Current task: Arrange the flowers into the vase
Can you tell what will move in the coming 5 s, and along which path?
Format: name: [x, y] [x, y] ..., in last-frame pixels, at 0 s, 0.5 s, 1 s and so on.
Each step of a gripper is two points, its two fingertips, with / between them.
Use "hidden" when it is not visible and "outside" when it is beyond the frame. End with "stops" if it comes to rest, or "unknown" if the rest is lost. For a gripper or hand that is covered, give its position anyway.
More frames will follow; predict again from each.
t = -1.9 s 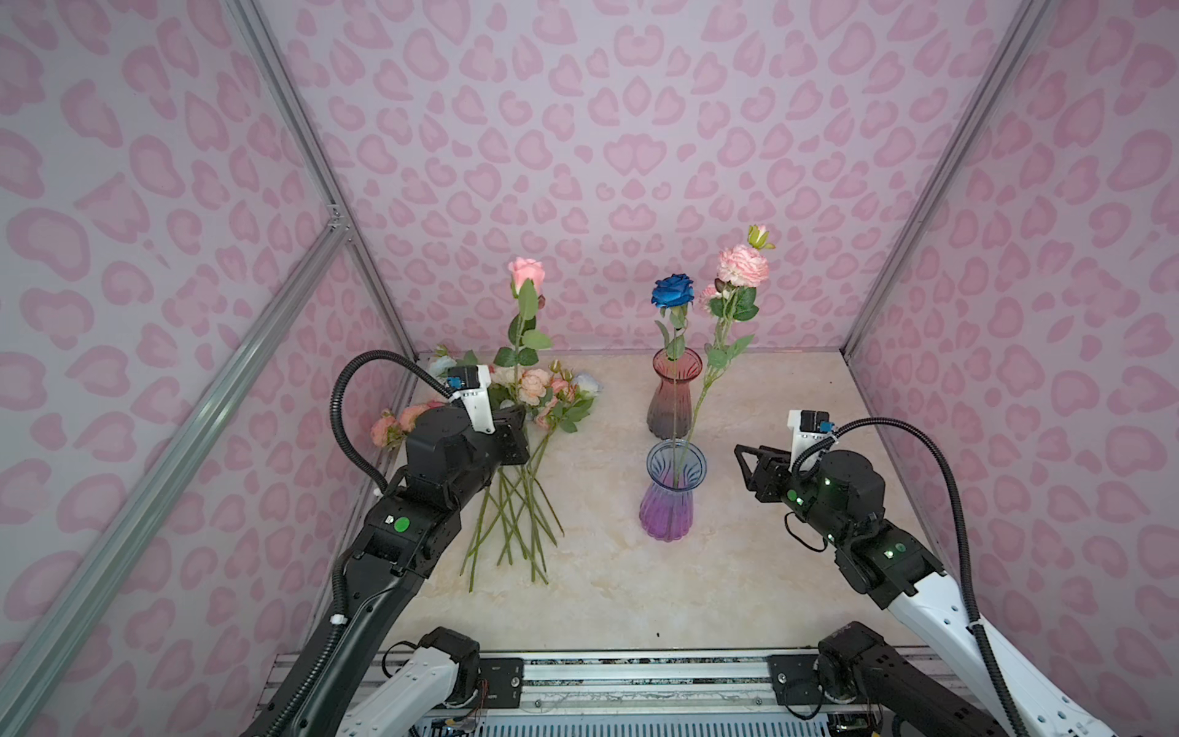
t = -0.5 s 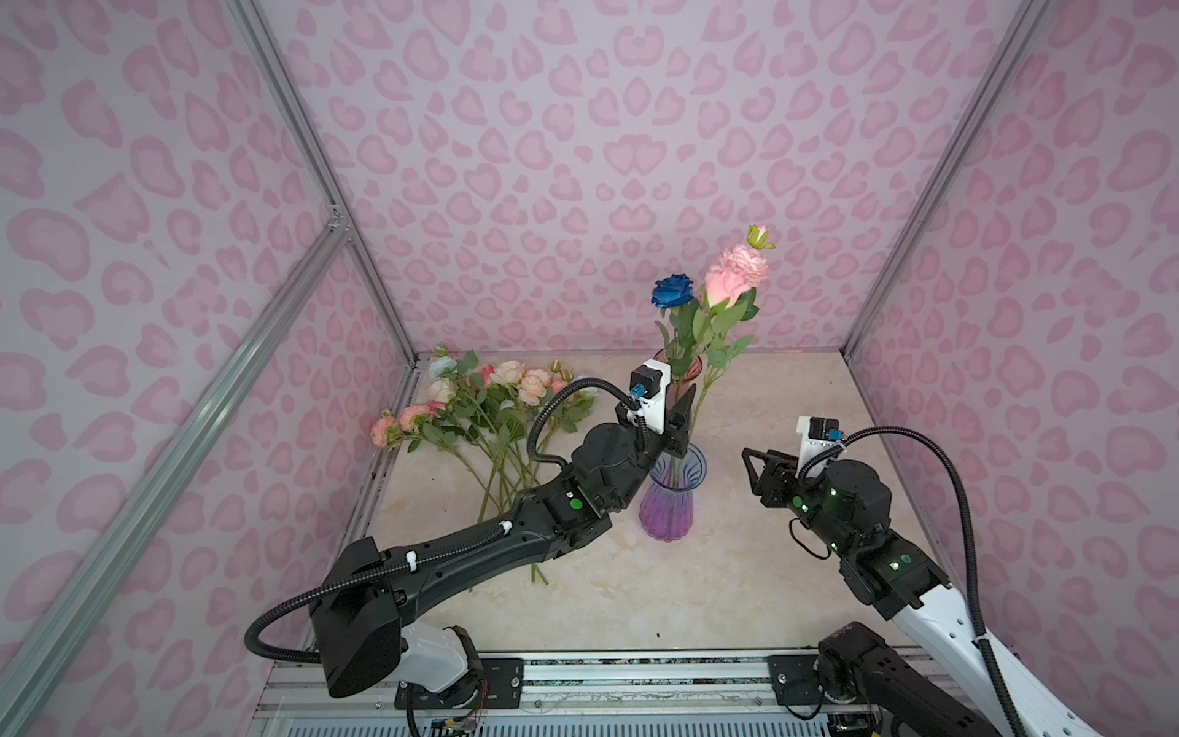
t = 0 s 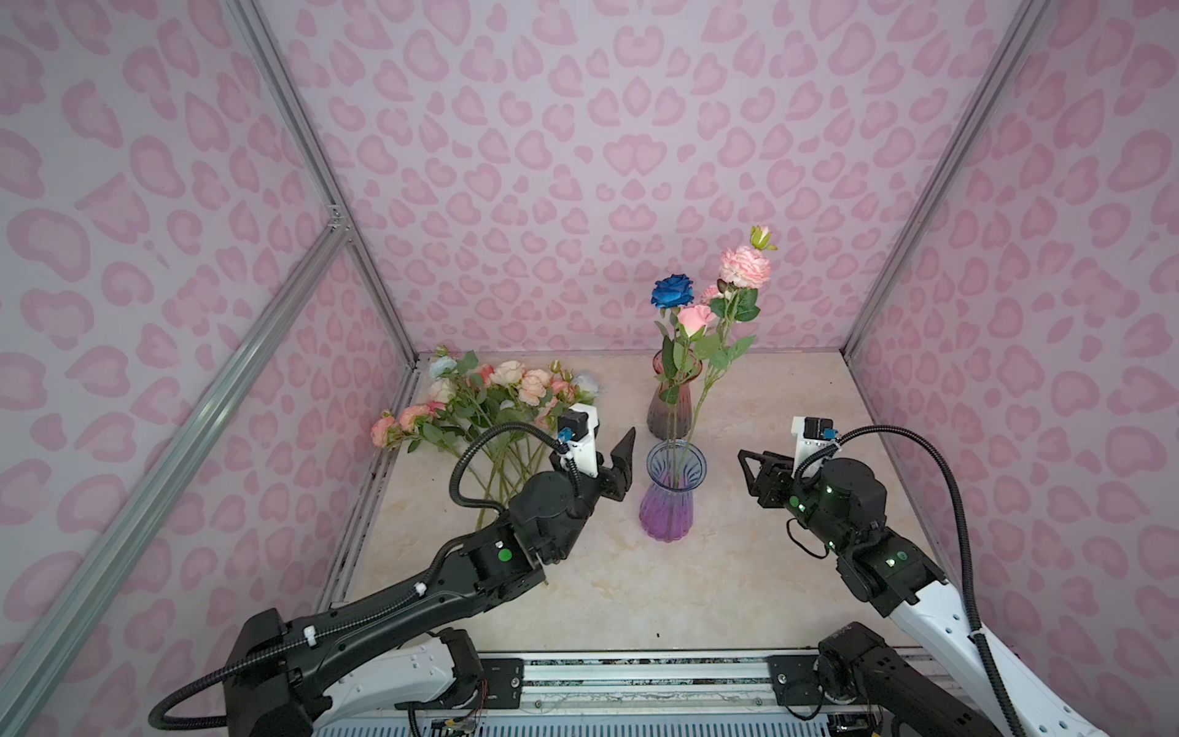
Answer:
bluish white rose: [496, 435] [496, 435] [496, 435] [496, 435] [496, 435] [496, 435] [497, 434] [501, 429] [512, 415] [532, 389] [569, 349]
robot's left gripper: [602, 420]/[634, 429] [489, 496]/[527, 482] [481, 511]/[518, 495] [465, 483]/[485, 466] [476, 458]/[490, 448] [489, 462]/[507, 455] [493, 461]/[497, 459] [496, 449]/[497, 449] [495, 423]/[496, 422] [521, 397]/[522, 397] [562, 364]/[564, 364]
robot's right gripper: [740, 453]/[762, 454] [759, 428]/[784, 433] [741, 434]/[765, 441] [734, 454]/[757, 460] [728, 464]/[751, 469] [732, 462]/[756, 467] [734, 461]/[758, 466] [734, 461]/[758, 465] [738, 456]/[763, 461] [747, 462]/[774, 467] [754, 457]/[781, 463]

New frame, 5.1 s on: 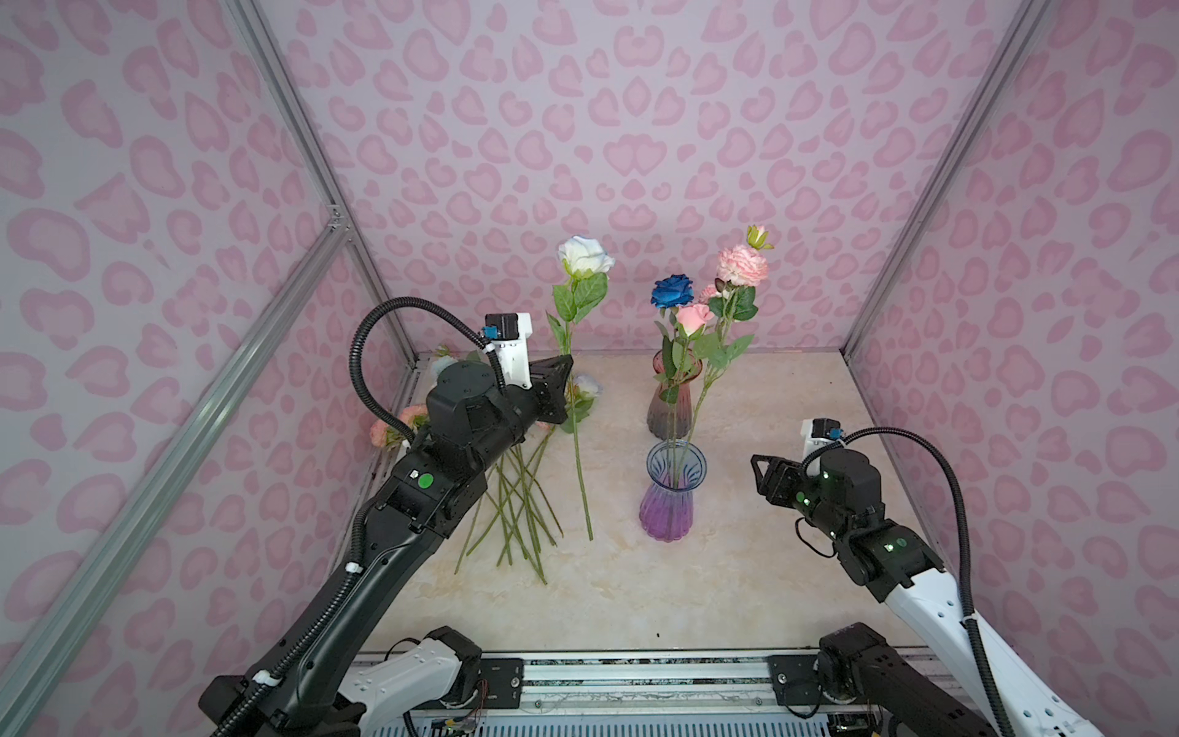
bluish white rose: [577, 341] [628, 328] [685, 298] [691, 339] [687, 367] [665, 407] stops
robot's left gripper: [568, 359]/[570, 359] [616, 355]/[617, 356] [674, 329]/[675, 329] [687, 358]/[688, 359] [672, 392]/[678, 395] [649, 393]/[681, 408] [621, 391]/[667, 414] [555, 400]/[604, 414] [462, 444]/[493, 429] [483, 449]/[502, 438] [508, 456]/[525, 449]
robot's right gripper: [753, 458]/[780, 464] [753, 460]/[779, 466] [754, 460]/[780, 466] [756, 463]/[782, 470] [753, 463]/[779, 469] [754, 459]/[782, 466] [749, 459]/[778, 465] [747, 459]/[777, 464] [737, 487]/[759, 489] [726, 485]/[748, 487] [722, 488]/[744, 490]

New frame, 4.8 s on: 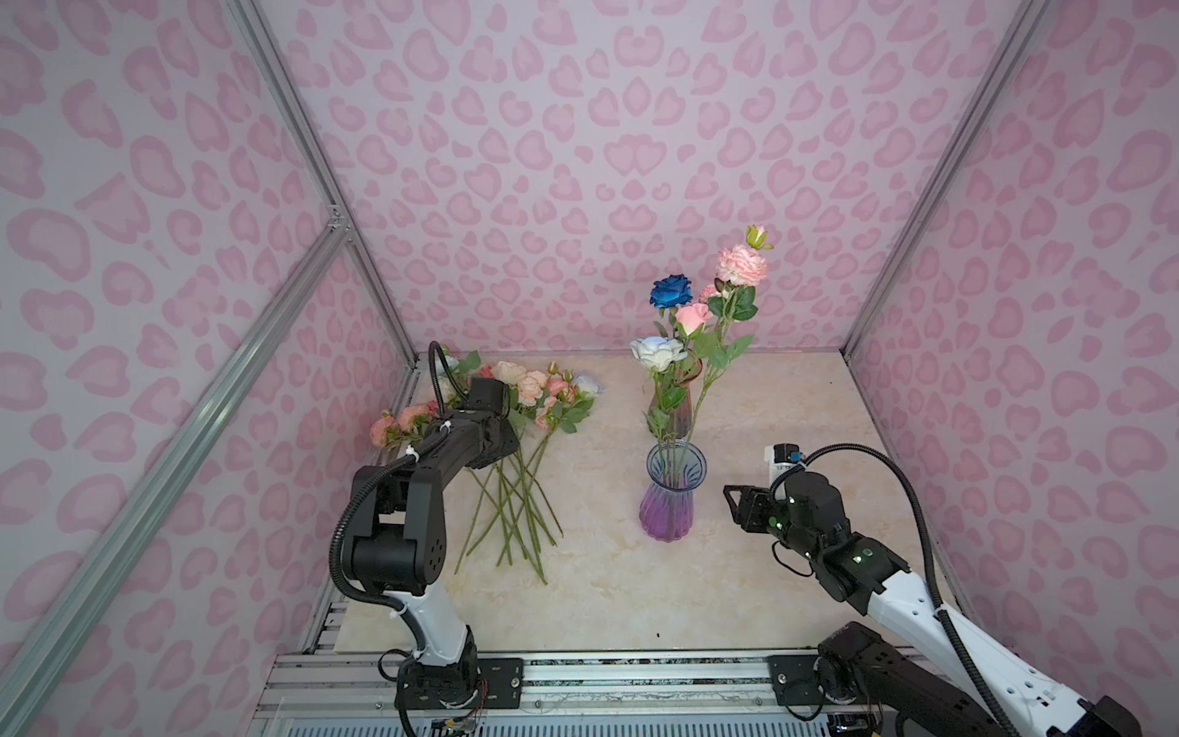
cream rose: [510, 429] [510, 429] [511, 423] [513, 408] [530, 326] [573, 257] [648, 263] [695, 328] [699, 371] stops
robot's left gripper: [489, 455]/[507, 446] [512, 446]/[524, 442] [518, 441]/[521, 440] [523, 424]/[526, 423] [540, 365]/[543, 364] [601, 314]/[604, 315] [673, 319]/[676, 321] [705, 389]/[708, 390] [689, 415]/[709, 428] [662, 410]/[705, 441] [592, 411]/[647, 435]
robot's right gripper: [725, 489]/[747, 491] [723, 485]/[746, 487] [724, 484]/[747, 486] [727, 481]/[750, 483] [731, 476]/[754, 478] [740, 471]/[765, 474] [744, 478]/[769, 482] [752, 483]/[779, 487] [755, 484]/[781, 489] [746, 471]/[776, 477] [742, 467]/[775, 472]

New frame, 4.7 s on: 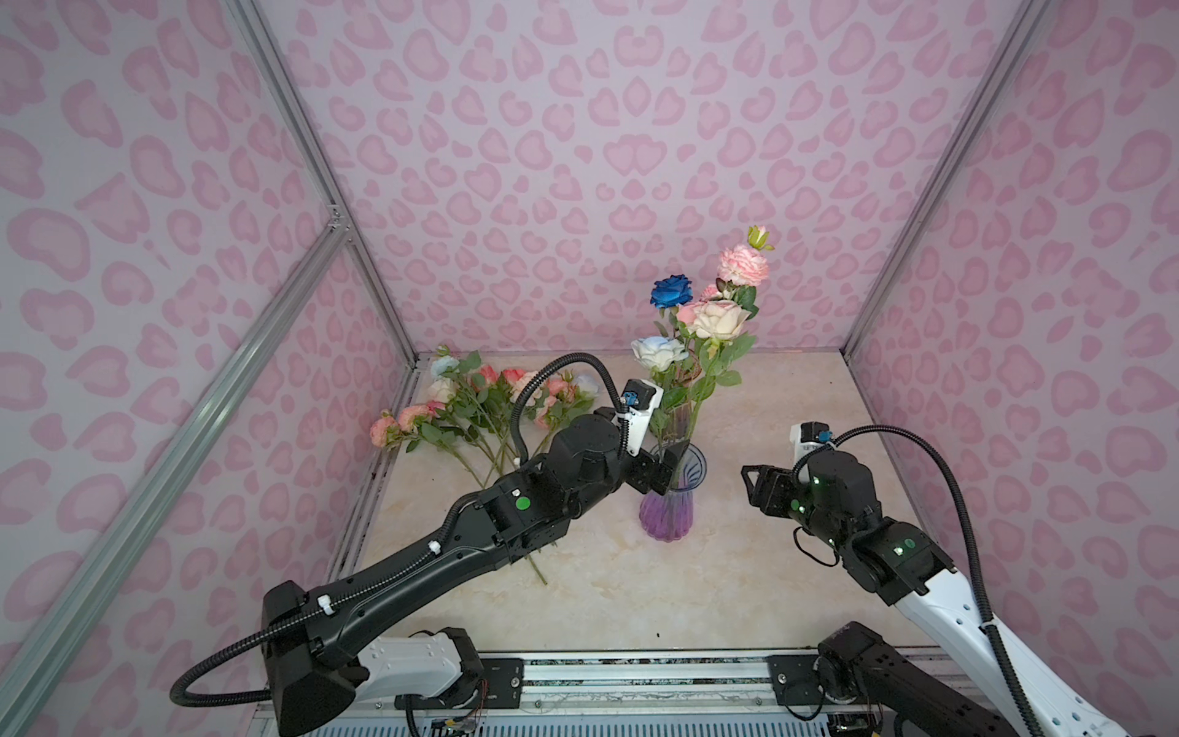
robot's left gripper: [640, 413]/[688, 442] [554, 414]/[610, 426] [497, 423]/[543, 414] [486, 433]/[511, 422] [497, 427]/[521, 417] [499, 449]/[514, 445] [525, 456]/[543, 453] [516, 443]/[536, 439] [506, 444]/[527, 439] [507, 448]/[524, 444] [510, 448]/[520, 446]

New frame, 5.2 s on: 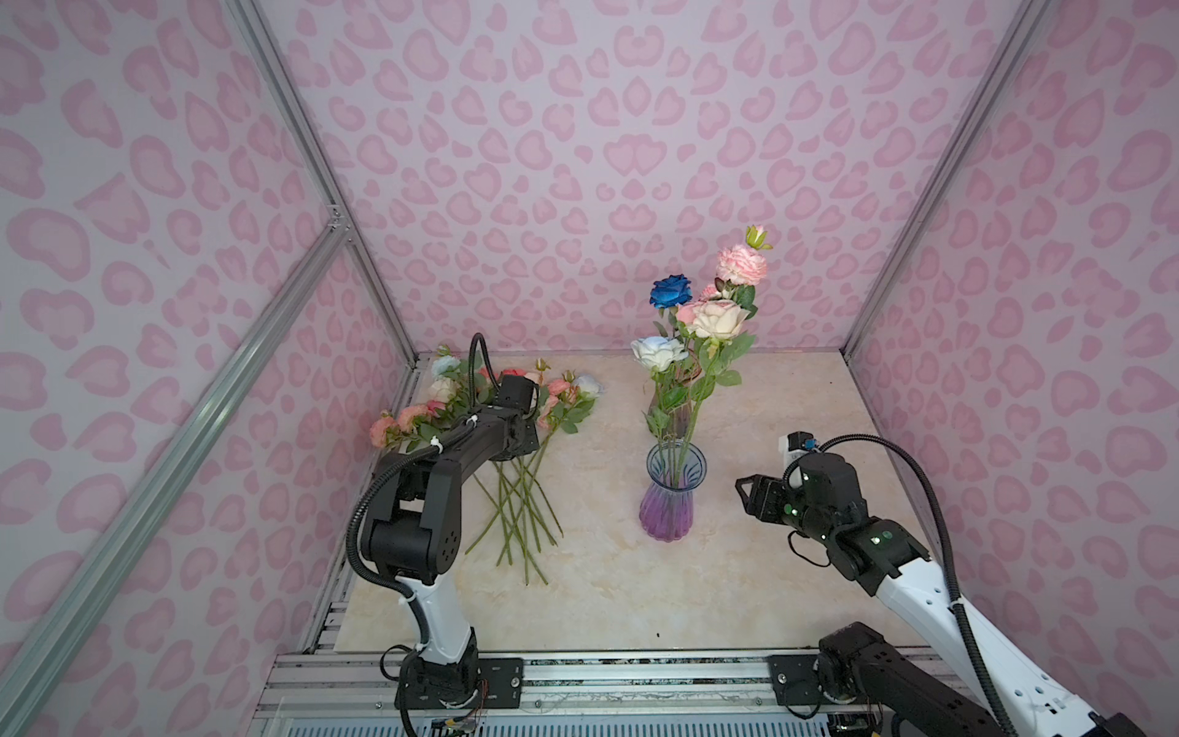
peach multi-bloom flower stem: [527, 427] [527, 427] [527, 427] [523, 398] [565, 336] [624, 298] [655, 334] [685, 370] stops
robot's left gripper: [508, 446]/[521, 444] [510, 442]/[523, 440] [524, 446]/[529, 445] [519, 414]/[521, 413] [566, 382]/[568, 383] [658, 329]/[660, 330] [685, 360]/[687, 361] [636, 383]/[685, 409] [475, 439]/[514, 426] [509, 434]/[532, 429] [482, 435]/[501, 427]

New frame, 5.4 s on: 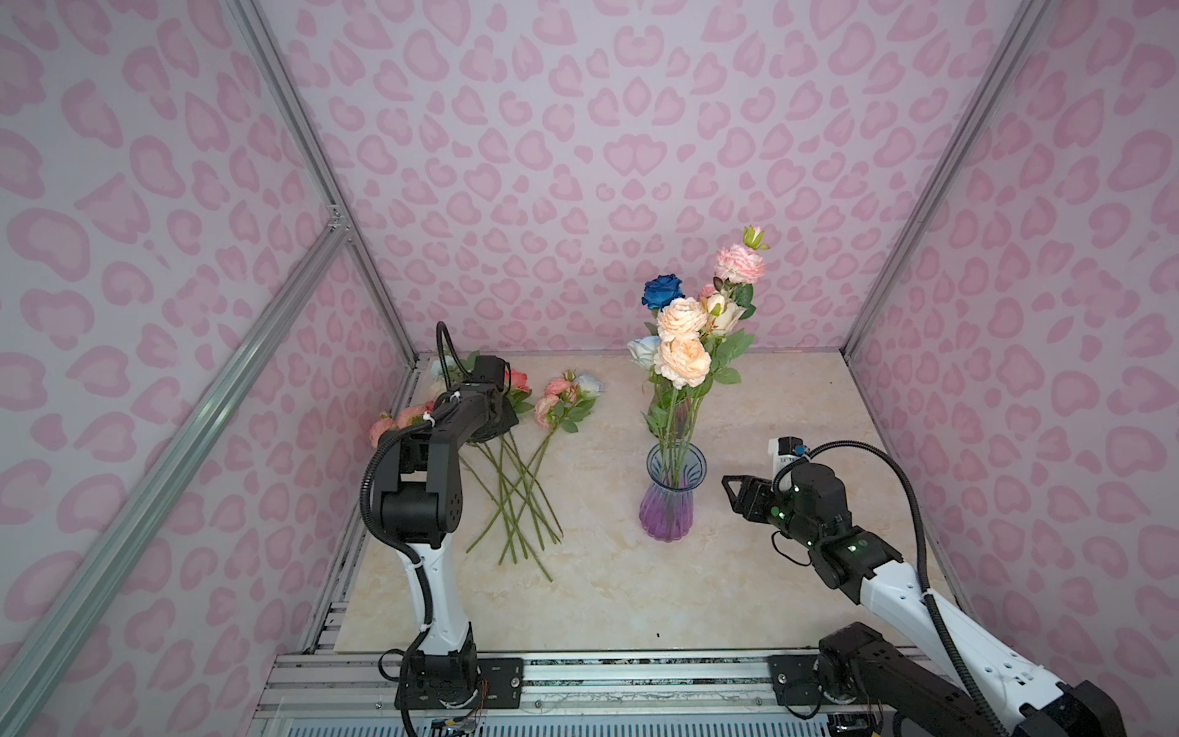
light blue multi-bloom flower stem: [479, 409] [483, 402] [488, 328] [503, 199] [650, 224] [780, 280] [755, 333] [775, 349] stops
robot's left gripper: [492, 430]/[498, 427] [492, 422]/[494, 421] [507, 378]/[508, 378] [576, 346]/[578, 347] [715, 359]/[717, 361] [734, 394]/[735, 396] [717, 416]/[728, 424] [664, 410]/[696, 432] [486, 423]/[520, 413] [470, 459]/[487, 447] [467, 476]/[477, 466]
robot's right gripper: [724, 479]/[748, 484] [724, 477]/[749, 482] [730, 471]/[754, 475] [745, 470]/[771, 475] [748, 468]/[774, 474] [751, 471]/[778, 477] [752, 475]/[779, 481] [745, 474]/[772, 480] [740, 484]/[767, 489] [733, 485]/[759, 491] [727, 485]/[752, 489]

